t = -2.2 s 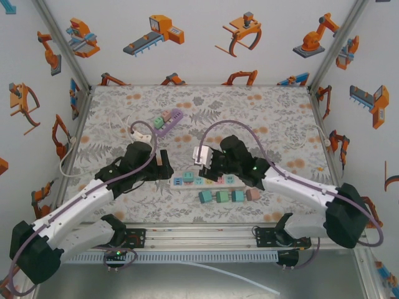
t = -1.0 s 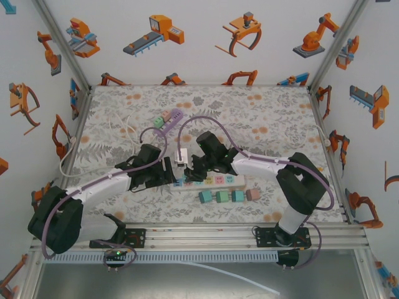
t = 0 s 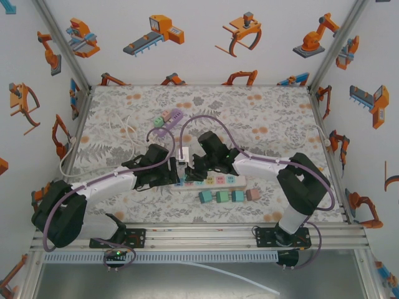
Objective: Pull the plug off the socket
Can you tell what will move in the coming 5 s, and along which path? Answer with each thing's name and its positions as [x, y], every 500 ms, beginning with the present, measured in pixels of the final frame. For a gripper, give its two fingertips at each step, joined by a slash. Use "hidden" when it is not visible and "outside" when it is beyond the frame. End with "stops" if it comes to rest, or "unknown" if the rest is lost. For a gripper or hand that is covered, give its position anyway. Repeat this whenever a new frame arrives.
teal plug: [189, 176] [185, 170] [186, 159] [186, 173] [186, 186] [186, 196] [186, 199] stops
robot's left gripper: [164, 174]/[177, 172] [163, 173]/[177, 172] [157, 172]/[173, 171] [154, 162]/[169, 171] [158, 174]/[166, 197] [159, 181]/[164, 207] [159, 185]/[163, 211] [158, 184]/[162, 210] [148, 162]/[164, 181] [145, 118]/[166, 124] [161, 103]/[178, 110]
robot's right gripper: [179, 176]/[180, 169] [177, 170]/[177, 163] [182, 151]/[186, 145] [197, 147]/[202, 146] [192, 169]/[197, 170] [188, 182]/[194, 183] [187, 185]/[193, 186] [190, 185]/[198, 187] [197, 175]/[206, 174] [206, 157]/[225, 156] [217, 161]/[235, 158]

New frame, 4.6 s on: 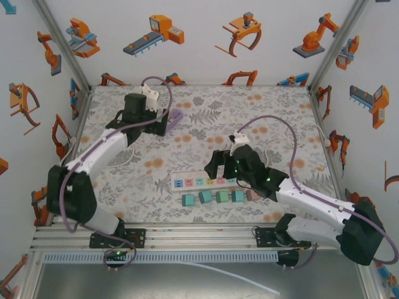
purple power strip: [168, 123] [168, 124] [170, 126] [171, 129] [187, 142] [203, 155] stops
green plug: hidden [158, 123] [159, 124] [160, 127] [175, 138] [192, 149] stops
robot's left gripper: [147, 112]/[168, 119] [161, 104]/[178, 112] [168, 109]/[180, 117] [175, 117]/[182, 123] [210, 134]/[214, 144] [213, 150]/[215, 160] [213, 145]/[217, 159] [198, 120]/[208, 136] [164, 142]/[180, 145] [171, 149]/[184, 148] [177, 150]/[188, 149]
robot's right gripper: [208, 157]/[227, 155] [219, 161]/[237, 159] [229, 160]/[246, 161] [234, 152]/[254, 154] [236, 145]/[258, 147] [251, 155]/[275, 155] [245, 156]/[270, 153] [229, 134]/[250, 127] [211, 142]/[216, 124] [202, 150]/[201, 136] [197, 150]/[197, 140]

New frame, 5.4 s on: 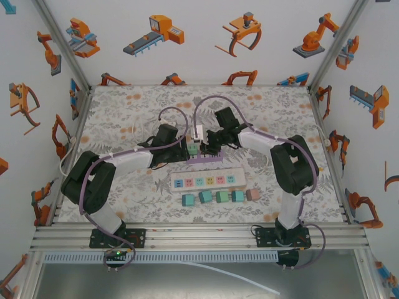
pink plug: [204, 149] [205, 148] [206, 148] [207, 148] [208, 148] [213, 147] [227, 152] [230, 180] [221, 211] stops
robot's left gripper: [177, 149]/[188, 148] [179, 149]/[190, 148] [179, 149]/[190, 148] [179, 149]/[191, 148] [180, 150]/[192, 149] [181, 147]/[194, 148] [185, 138]/[197, 146] [190, 166]/[195, 189] [190, 185]/[189, 212] stops
robot's right gripper: [196, 151]/[195, 143] [197, 151]/[196, 144] [197, 150]/[197, 144] [198, 151]/[198, 144] [198, 148]/[198, 142] [204, 143]/[206, 137] [228, 135]/[234, 134] [234, 166]/[238, 170] [223, 196]/[227, 199] [222, 197]/[228, 201] [226, 197]/[234, 203]

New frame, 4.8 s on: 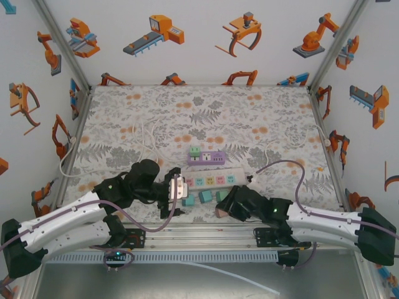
robot's left gripper: [190, 184]/[189, 211] [190, 182]/[190, 209] [186, 170]/[193, 196] [160, 141]/[181, 148] [153, 146]/[168, 139] [167, 148]/[179, 143] [176, 151]/[186, 146] stops
robot's right gripper: [223, 197]/[231, 203] [230, 196]/[238, 203] [229, 171]/[245, 171] [217, 148]/[230, 137] [200, 149]/[204, 131] [194, 150]/[194, 136] [189, 152]/[189, 144] stops

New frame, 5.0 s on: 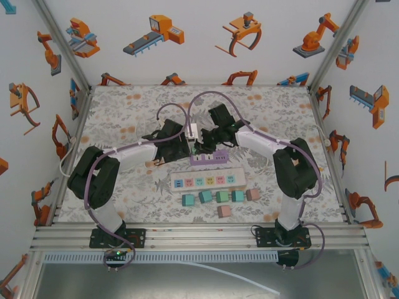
green plug: [196, 149] [197, 146] [204, 133] [204, 161] [204, 189] [204, 208] [203, 210] [206, 210] stops
robot's left gripper: [176, 150]/[187, 147] [174, 145]/[186, 143] [171, 136]/[184, 140] [166, 147]/[177, 167] [172, 174]/[173, 203] [174, 183]/[170, 211] [175, 185]/[170, 212] [175, 185]/[170, 213] [173, 181]/[171, 210] [156, 164]/[170, 186] [108, 156]/[133, 156]
robot's right gripper: [190, 150]/[189, 144] [190, 145]/[191, 139] [201, 126]/[205, 121] [219, 146]/[224, 147] [211, 182]/[215, 185] [207, 194]/[212, 197] [207, 197]/[212, 200] [210, 198]/[218, 202] [223, 183]/[231, 187] [253, 148]/[274, 153] [270, 136]/[293, 141]

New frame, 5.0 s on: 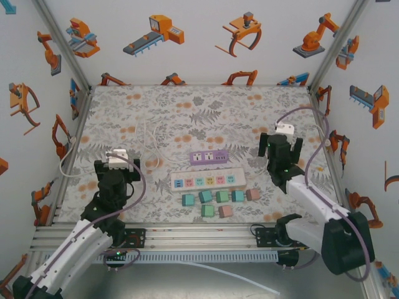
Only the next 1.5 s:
robot's left gripper: [107, 156]/[133, 156] [105, 156]/[127, 152] [108, 142]/[129, 139] [109, 142]/[130, 139]
robot's right gripper: [270, 136]/[293, 141] [274, 143]/[296, 148] [274, 139]/[295, 144] [274, 139]/[295, 143]

